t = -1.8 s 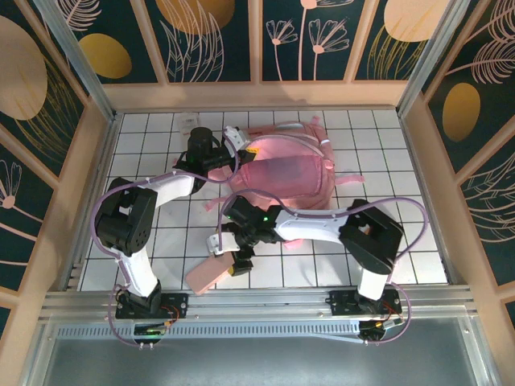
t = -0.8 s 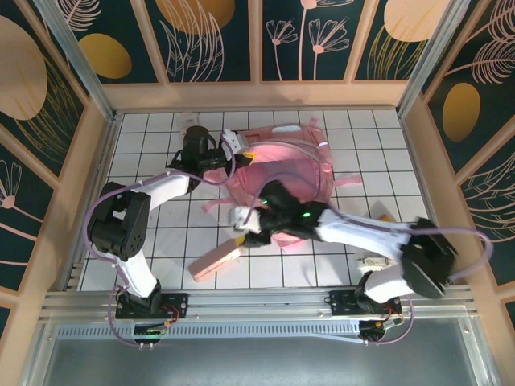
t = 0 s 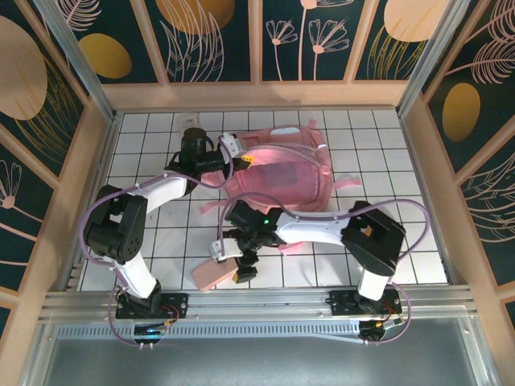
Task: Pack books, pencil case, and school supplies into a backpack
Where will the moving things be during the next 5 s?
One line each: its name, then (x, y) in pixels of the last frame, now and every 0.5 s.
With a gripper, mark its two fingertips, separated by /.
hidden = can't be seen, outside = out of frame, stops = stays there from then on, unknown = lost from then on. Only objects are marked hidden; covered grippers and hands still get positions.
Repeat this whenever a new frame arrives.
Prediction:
pink backpack: (278, 183) (277, 184) (275, 187) (274, 190) stops
pink pencil case: (220, 268) (220, 269) (242, 228) (264, 186) (268, 176) (266, 177) (265, 178) (265, 178) (267, 178) (269, 178) (271, 178)
robot's left gripper: (254, 154)/(255, 157) (253, 156)/(254, 159) (252, 159)/(253, 162) (252, 151)/(253, 154) (252, 150)/(252, 153) (252, 154)/(253, 158) (249, 168)/(250, 171) (249, 168)/(249, 171) (251, 163)/(252, 170) (177, 103)/(202, 106) (175, 127)/(197, 116)
robot's right gripper: (235, 278)/(221, 251) (230, 276)/(220, 260) (267, 206)/(270, 184) (274, 195)/(279, 177) (272, 187)/(290, 163) (299, 171)/(328, 162) (287, 189)/(301, 162) (291, 176)/(298, 155) (289, 168)/(291, 161) (298, 159)/(300, 157) (293, 166)/(294, 164)

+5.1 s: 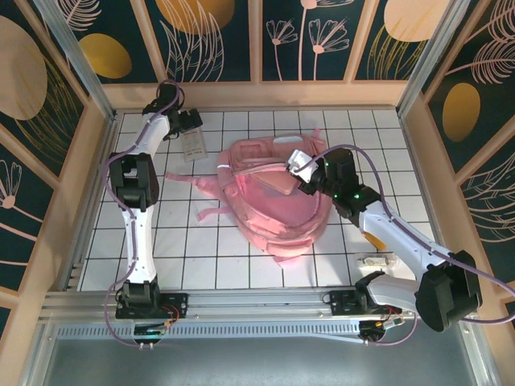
pink backpack: (274, 193) (274, 194) (273, 194) (273, 195) (279, 184) (276, 183) (275, 185) (275, 187) (272, 182) (270, 186) (269, 190)
clear stationery pack: (192, 137) (189, 138) (185, 140) (192, 159) (229, 209) (259, 191) (268, 178) (278, 172) (275, 163) hidden hidden
robot's left gripper: (174, 131)/(197, 121) (185, 146)/(205, 140) (189, 142)/(195, 141) (183, 162)/(188, 161) (228, 222)/(229, 222) (247, 201)/(248, 202) (256, 180)/(256, 180) (269, 166)/(269, 170) (252, 156)/(257, 182) (227, 157)/(241, 184) (197, 147)/(215, 159)
robot's right gripper: (292, 167)/(293, 165) (287, 172)/(288, 170) (287, 171)/(288, 169) (289, 163)/(290, 161) (300, 141)/(302, 139) (289, 144)/(290, 142) (288, 151)/(289, 149) (286, 154)/(287, 152) (287, 155)/(288, 153) (285, 169)/(286, 167) (286, 201)/(284, 182)

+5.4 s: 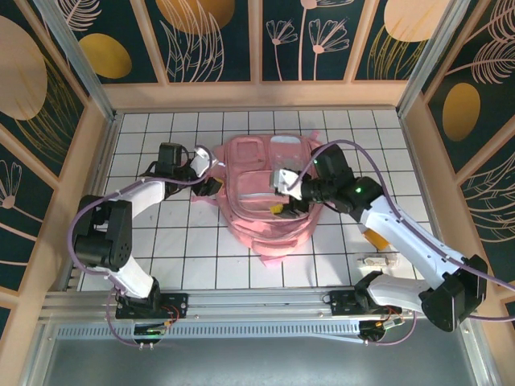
pink backpack: (268, 193) (268, 193) (269, 193) (269, 194) (270, 196) (272, 198) (271, 199) (273, 192) (274, 187) (275, 183) (276, 181)
robot's left gripper: (214, 169)/(223, 182) (219, 165)/(221, 180) (225, 170)/(225, 180) (229, 180)/(229, 181) (227, 186)/(227, 187) (231, 190)/(231, 191) (227, 193)/(227, 193) (239, 203)/(239, 203) (259, 216)/(259, 217) (268, 226)/(267, 236) (253, 194)/(252, 201)
robot's right gripper: (270, 207)/(271, 184) (265, 159)/(280, 152) (257, 156)/(272, 150) (261, 153)/(275, 149) (246, 145)/(261, 149) (216, 171)/(232, 167) (228, 168)/(228, 168) (234, 157)/(234, 157) (234, 159)/(235, 159) (239, 152)/(249, 151) (277, 166)/(288, 166)

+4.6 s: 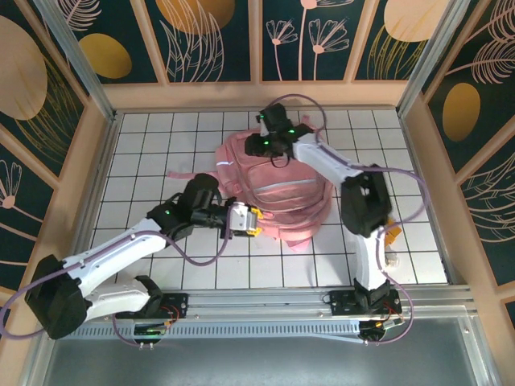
robot's left gripper: (262, 219)/(261, 229) (251, 194)/(250, 201) (248, 195)/(246, 203) (247, 193)/(247, 195) (256, 186)/(256, 186) (259, 188)/(259, 188) stops
robot's right gripper: (248, 149)/(258, 149) (281, 172)/(293, 171) (287, 171)/(299, 171) (285, 170)/(297, 171) (275, 194)/(287, 191) (280, 206)/(290, 202) (287, 215)/(298, 211) (281, 206)/(294, 202) (284, 205)/(288, 203) (285, 204)/(285, 204) (294, 206)/(294, 206)

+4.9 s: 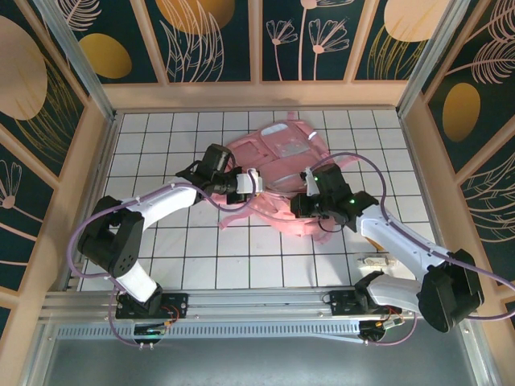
pink backpack: (278, 177) (277, 176) (274, 177) (270, 178) (268, 178) (267, 175) (265, 172) stops
robot's left gripper: (259, 190)/(259, 190) (257, 193)/(257, 193) (241, 198)/(241, 199) (270, 204)/(265, 219) (269, 209)/(266, 216) (271, 192)/(269, 205) (275, 180)/(275, 200) (268, 182)/(271, 199) (266, 176)/(266, 177) (261, 170)/(262, 170) (260, 177)/(261, 177)
robot's right gripper: (292, 205)/(292, 205) (306, 208)/(306, 208) (319, 199)/(319, 199) (305, 193)/(314, 191) (307, 190)/(317, 189) (306, 190)/(316, 189) (308, 188)/(320, 187) (308, 188)/(320, 187) (301, 188)/(312, 183) (292, 203)/(298, 189) (289, 199)/(295, 184)

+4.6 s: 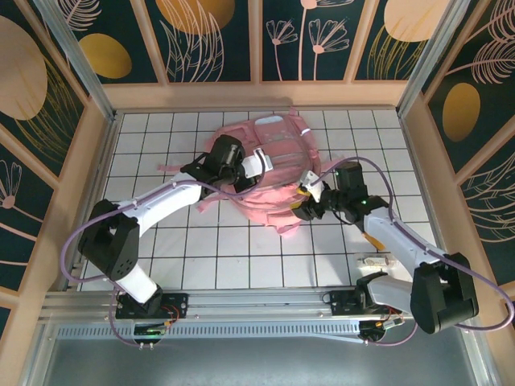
robot's left gripper: (261, 171)/(261, 172) (260, 176)/(260, 177) (261, 177)/(261, 178) (261, 178)/(261, 178) (261, 178)/(261, 178) (260, 178)/(260, 178) (258, 182)/(258, 182) (264, 182)/(265, 204) (264, 186)/(265, 196) (269, 190)/(271, 200) (266, 191)/(266, 191)
robot's right gripper: (290, 206)/(295, 191) (289, 199)/(294, 184) (289, 203)/(294, 191) (285, 202)/(287, 195) (279, 199)/(280, 196) (287, 191)/(287, 191) (293, 188)/(293, 188) (285, 191)/(285, 191) stops

